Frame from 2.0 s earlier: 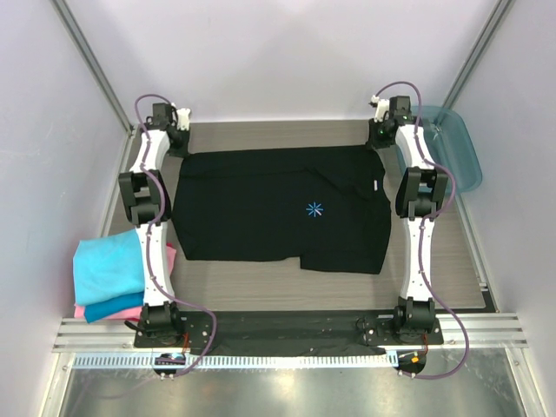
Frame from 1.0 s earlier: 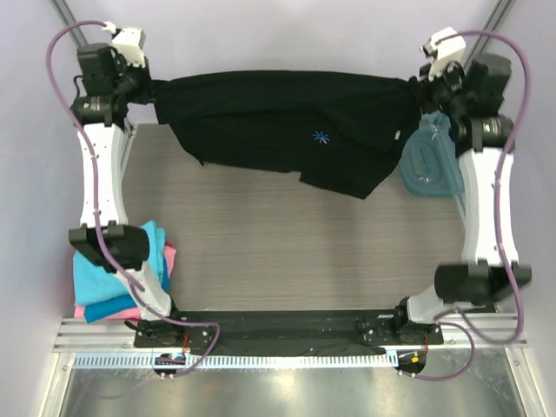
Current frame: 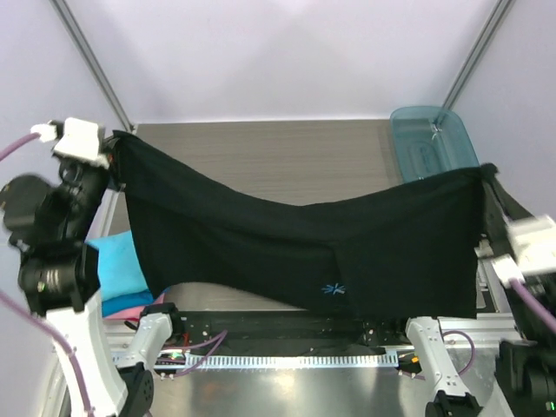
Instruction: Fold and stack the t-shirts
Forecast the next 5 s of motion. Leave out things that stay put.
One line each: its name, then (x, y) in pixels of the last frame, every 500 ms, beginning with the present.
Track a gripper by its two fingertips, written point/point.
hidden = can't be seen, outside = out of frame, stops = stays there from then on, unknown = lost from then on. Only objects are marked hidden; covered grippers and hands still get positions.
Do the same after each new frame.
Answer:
black t-shirt with blue star: (309, 243) (295, 236) (297, 226) (294, 200) (295, 200) stops
robot's left gripper: (119, 134)/(119, 134) (180, 165)/(180, 165) (192, 157)/(192, 157) (185, 153)/(185, 153) (190, 147)/(191, 147) (179, 127)/(188, 128) (176, 119)/(189, 121) (203, 180)/(209, 181) (200, 189)/(207, 191) (177, 231)/(187, 233) (179, 242)/(188, 244)
robot's right gripper: (486, 166)/(486, 166) (397, 152)/(397, 152) (375, 149)/(375, 149) (370, 125)/(370, 125) (369, 129)/(369, 129) (370, 130)/(375, 128) (372, 116)/(388, 108) (357, 200)/(366, 188) (362, 267)/(362, 250) (364, 264)/(364, 247) (364, 262)/(365, 245)

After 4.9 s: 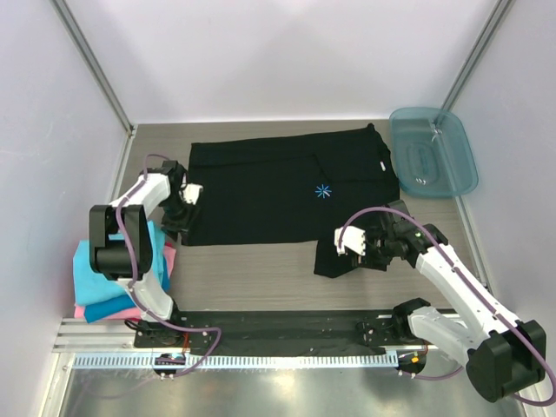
black t-shirt with blue star: (298, 196) (298, 196) (298, 196) (298, 196) (297, 194) (296, 188) (294, 178) (291, 172) stops
robot's left gripper: (178, 241)/(187, 243) (185, 246)/(186, 247) (187, 246)/(187, 246) (187, 243)/(187, 243) (187, 243)/(187, 243) (186, 219)/(186, 219) (183, 202)/(183, 202) (184, 188)/(184, 188) (185, 179)/(185, 179) (178, 172)/(183, 173) (194, 192)/(196, 192)
robot's right gripper: (364, 263)/(365, 246) (366, 262)/(366, 245) (370, 269)/(370, 253) (363, 268)/(362, 253) (362, 257)/(362, 257) (363, 222)/(363, 222) (361, 188)/(361, 188) (356, 167)/(356, 167) (352, 151)/(352, 151) (352, 142)/(356, 136) (352, 176)/(356, 170)

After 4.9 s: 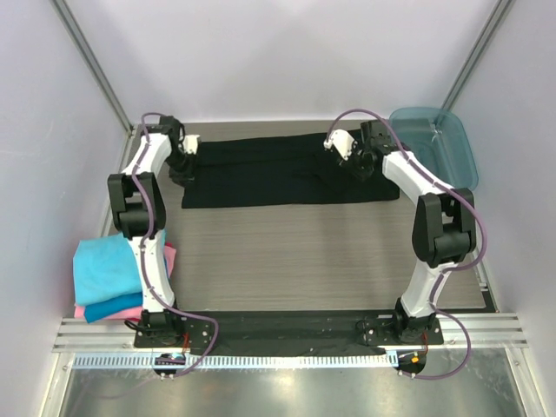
robot's right gripper: (353, 174)/(357, 168) (345, 180)/(349, 174) (344, 168)/(344, 168) (335, 150)/(339, 145) (342, 174)/(346, 169) (335, 189)/(339, 183) (336, 194)/(339, 188) (337, 186)/(337, 186) (335, 190)/(337, 186) stops

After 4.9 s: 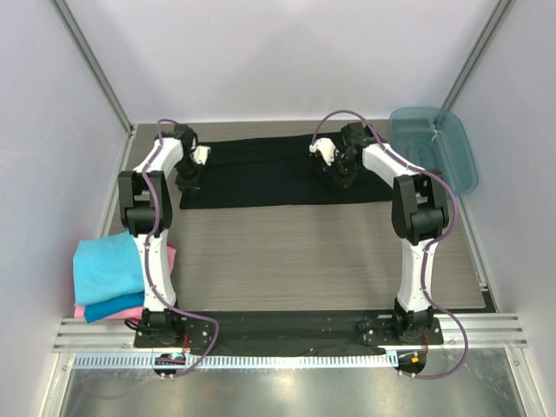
robot's right gripper: (334, 188)/(336, 185) (333, 189)/(335, 185) (333, 191)/(335, 188) (334, 184)/(335, 184) (322, 151)/(322, 150) (325, 152)/(329, 144) (336, 165)/(341, 157) (335, 176)/(339, 169) (334, 175)/(338, 168) (339, 170)/(339, 170) (346, 136)/(350, 132)

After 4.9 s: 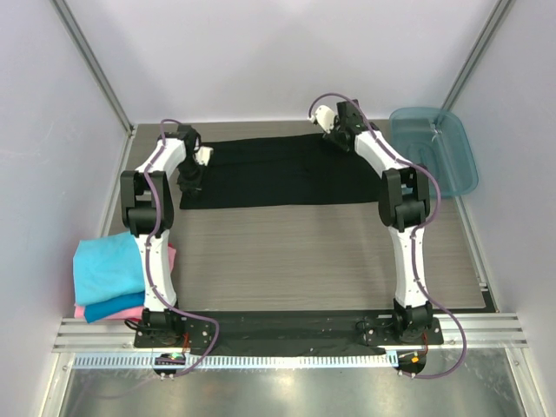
black t-shirt with blue star: (291, 169) (291, 169) (291, 169) (291, 170) (291, 174) (294, 188) (297, 200) (299, 206) (302, 212) stops
robot's left gripper: (195, 200)/(198, 200) (194, 201)/(197, 202) (186, 192)/(192, 198) (187, 204)/(192, 212) (193, 212)/(193, 212) (207, 243)/(207, 243) (224, 267)/(224, 267) (243, 284)/(243, 284) (274, 295)/(274, 295) (312, 300)/(312, 300) (334, 288)/(333, 293)
robot's right gripper: (345, 141)/(345, 141) (350, 132)/(358, 125) (349, 122)/(359, 114) (347, 140)/(358, 131) (355, 151)/(367, 142) (366, 159)/(378, 152) (359, 164)/(370, 160) (360, 155)/(366, 152) (351, 141)/(351, 141) (318, 132)/(319, 132) (303, 126)/(318, 119)

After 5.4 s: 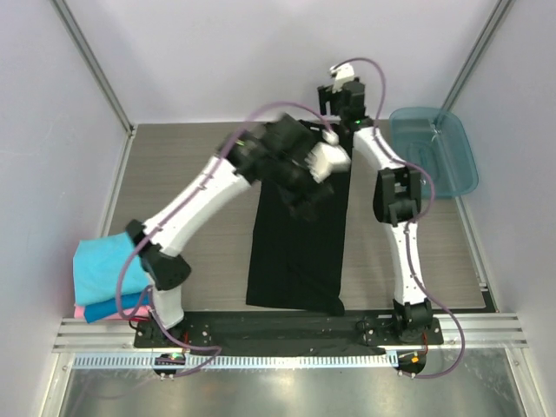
black t-shirt with blue star: (301, 218) (301, 218) (301, 218) (301, 218) (303, 214) (304, 213) (305, 218) (305, 220) (305, 220) (305, 217) (306, 196)
robot's left gripper: (308, 200)/(317, 220) (241, 190)/(255, 188) (235, 232)/(247, 225) (239, 258)/(251, 251) (243, 266)/(257, 261) (235, 279)/(251, 272) (238, 284)/(253, 276) (248, 290)/(263, 284) (253, 299)/(264, 294) (254, 295)/(254, 295) (264, 243)/(264, 243)
robot's right gripper: (322, 101)/(344, 95) (334, 107)/(356, 106) (328, 159)/(347, 158) (337, 155)/(337, 155) (333, 147)/(337, 147) (352, 151)/(363, 153) (338, 264)/(348, 271) (346, 286)/(357, 291) (343, 304)/(352, 309) (341, 300)/(341, 300) (343, 257)/(343, 257)

